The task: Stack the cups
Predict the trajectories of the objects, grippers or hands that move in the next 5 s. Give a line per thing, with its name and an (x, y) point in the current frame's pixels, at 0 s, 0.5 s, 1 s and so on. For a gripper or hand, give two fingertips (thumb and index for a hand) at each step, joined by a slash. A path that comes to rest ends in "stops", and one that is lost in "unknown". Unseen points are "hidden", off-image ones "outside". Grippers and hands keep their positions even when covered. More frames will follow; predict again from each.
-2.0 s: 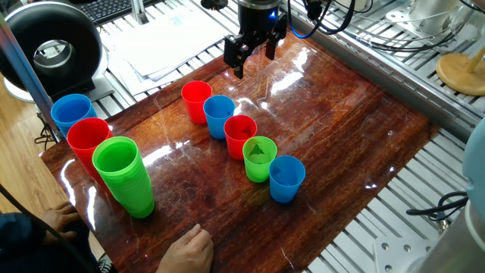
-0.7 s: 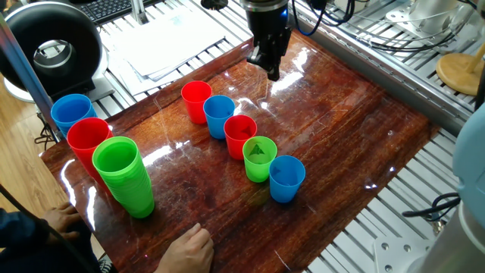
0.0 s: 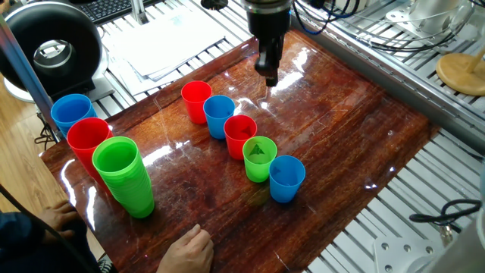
gripper: (270, 92)/(274, 81) (272, 104)/(270, 93) (269, 113)/(264, 100) (263, 129)/(254, 114) (259, 133)/(249, 120) (265, 123)/(256, 109) (278, 98)/(271, 85) (281, 94)/(278, 81) (275, 96)/(275, 82) (272, 95)/(273, 83) (280, 95)/(280, 82)

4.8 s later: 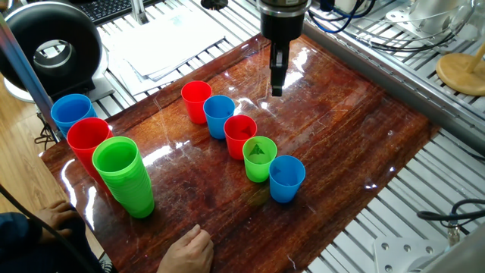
blue plastic cup: (286, 179) (286, 179) (286, 179) (286, 179) (286, 179) (286, 179) (286, 177) (290, 176) (295, 172) (288, 152) (266, 131)
green plastic cup: (259, 159) (259, 159) (259, 159) (259, 159) (259, 159) (259, 159) (254, 157) (249, 157) stops
red plastic cup with dark mark: (240, 137) (240, 137) (240, 137) (240, 137) (240, 137) (240, 137) (234, 138) (227, 140) stops
gripper: (275, 96)/(276, 83) (282, 94)/(283, 81) (284, 120)/(287, 106) (286, 148)/(290, 133) (284, 159)/(288, 145) (282, 161)/(285, 151) (284, 157)/(284, 156) (292, 156)/(292, 156) (295, 151)/(296, 151) (291, 127)/(291, 127) (268, 104)/(268, 104)

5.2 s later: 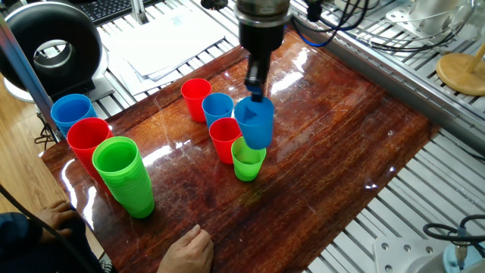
blue plastic cup: (255, 122) (246, 123) (246, 133) (249, 143) (249, 155) (249, 155) (249, 155) (249, 155) (251, 158) (257, 156) (258, 141)
green plastic cup: (248, 159) (248, 159) (248, 159) (248, 159) (249, 160) (249, 160) (249, 160) (249, 160) (250, 162) (256, 160) (258, 146)
human hand on the right: (186, 235)/(198, 225) (186, 235)/(198, 225) (186, 235)/(198, 225) (186, 235)/(198, 225) (186, 235)/(198, 225) (186, 235)/(198, 225) (186, 235)/(198, 225) (186, 235)/(198, 225) (186, 235)/(198, 225) (186, 235)/(198, 225) (191, 223)/(203, 224)
gripper: (257, 100)/(257, 100) (246, 105)/(246, 105) (248, 115)/(248, 114) (251, 126)/(254, 115) (252, 129)/(254, 118) (252, 137)/(254, 126) (252, 145)/(253, 134) (250, 148)/(252, 137) (251, 144)/(251, 144) (258, 142)/(258, 142) (258, 125)/(258, 125)

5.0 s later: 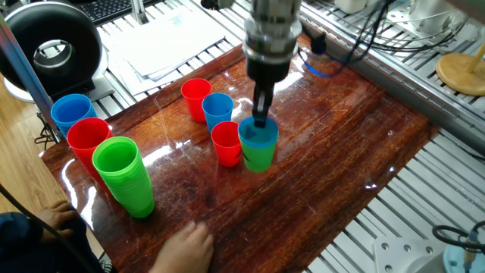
blue plastic cup: (258, 141) (254, 125) (247, 118) (252, 115) (262, 104) (263, 97) (258, 97) (256, 104) (260, 111) (263, 114) (264, 115)
green plastic cup: (258, 146) (254, 131) (247, 123) (252, 119) (262, 108) (263, 101) (258, 101) (256, 108) (260, 115) (262, 118) (263, 119)
red plastic cup with dark mark: (228, 143) (228, 143) (252, 131) (258, 127) stops
blue plastic cup: (218, 114) (218, 114) (218, 114) (218, 114) (218, 114) (218, 114) (218, 114) (218, 114) (218, 114) (218, 114) (227, 137)
human hand on the right: (191, 223)/(203, 224) (207, 162)/(241, 166) (234, 144)/(269, 141) (227, 173)/(252, 167) (188, 224)/(197, 231) (189, 224)/(199, 231) (189, 224)/(199, 231) (189, 224)/(199, 231) (186, 183)/(201, 172) (203, 121)/(211, 106) (213, 142)/(221, 132)
gripper: (258, 125)/(258, 124) (254, 107)/(254, 107) (246, 102)/(246, 102) (251, 98)/(251, 98) (262, 85)/(262, 85) (260, 82)/(260, 81) (254, 82)/(254, 82) (254, 92)/(253, 88) (258, 102)/(255, 90) (263, 108)/(256, 88) (264, 110)/(255, 87)

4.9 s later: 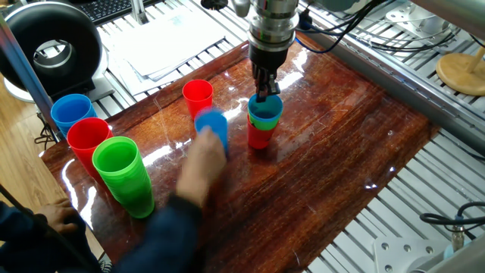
red plastic cup with dark mark: (261, 127) (261, 127) (261, 129) (261, 128) (261, 128) (261, 128) (261, 128) (261, 128) (262, 129) (264, 130) (269, 115)
blue plastic cup: (212, 131) (284, 159) stops
human hand on the right: (200, 138)/(207, 127) (267, 159)/(277, 154) (251, 175)/(270, 165) (197, 228)/(206, 233) stops
gripper: (264, 110)/(255, 87) (266, 112)/(254, 85) (267, 114)/(255, 89) (267, 114)/(256, 92) (266, 114)/(255, 93) (260, 115)/(251, 96) (258, 117)/(249, 99) (259, 123)/(250, 105) (258, 125)/(252, 114) (257, 118)/(257, 118) (262, 99)/(261, 99)

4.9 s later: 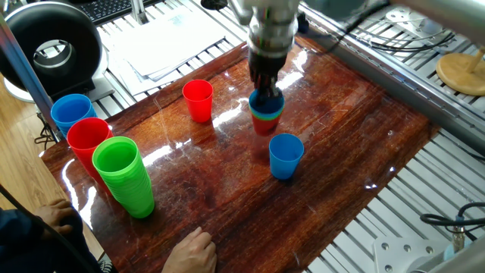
blue plastic cup: (266, 109) (283, 109) (291, 116) (290, 126) (289, 138) (289, 146) (289, 145) (288, 145) (286, 147) (285, 148) (291, 134)
green plastic cup: (266, 112) (283, 113) (291, 120) (289, 130) (288, 141) (289, 149) (288, 148) (288, 148) (285, 150) (286, 151) (291, 138)
red plastic cup with dark mark: (266, 115) (283, 116) (291, 124) (289, 134) (288, 145) (288, 152) (288, 152) (288, 152) (286, 154) (286, 155) (291, 142)
blue plastic cup: (285, 156) (285, 156) (285, 156) (285, 156) (286, 156) (287, 156) (287, 156) (287, 155) (286, 158) (286, 158) (291, 145)
red plastic cup: (199, 100) (199, 100) (199, 100) (199, 100) (199, 100) (199, 100) (199, 100) (212, 100) (247, 104) (271, 111) (271, 111)
human hand on the right: (199, 228)/(208, 234) (199, 228)/(208, 234) (199, 228)/(208, 234) (199, 228)/(208, 234) (198, 228)/(207, 234) (197, 228)/(207, 231) (193, 179)/(202, 172) (201, 106)/(209, 94) (234, 107)/(245, 101) (250, 111)/(260, 105) (250, 112)/(262, 104)
gripper: (259, 103)/(259, 103) (276, 96)/(276, 95) (285, 110)/(285, 109) (283, 120)/(283, 120) (281, 130)/(276, 117) (279, 130)/(273, 116) (279, 134)/(272, 119) (277, 142)/(271, 129) (276, 144)/(273, 138) (279, 139)/(279, 139) (284, 130)/(284, 130)

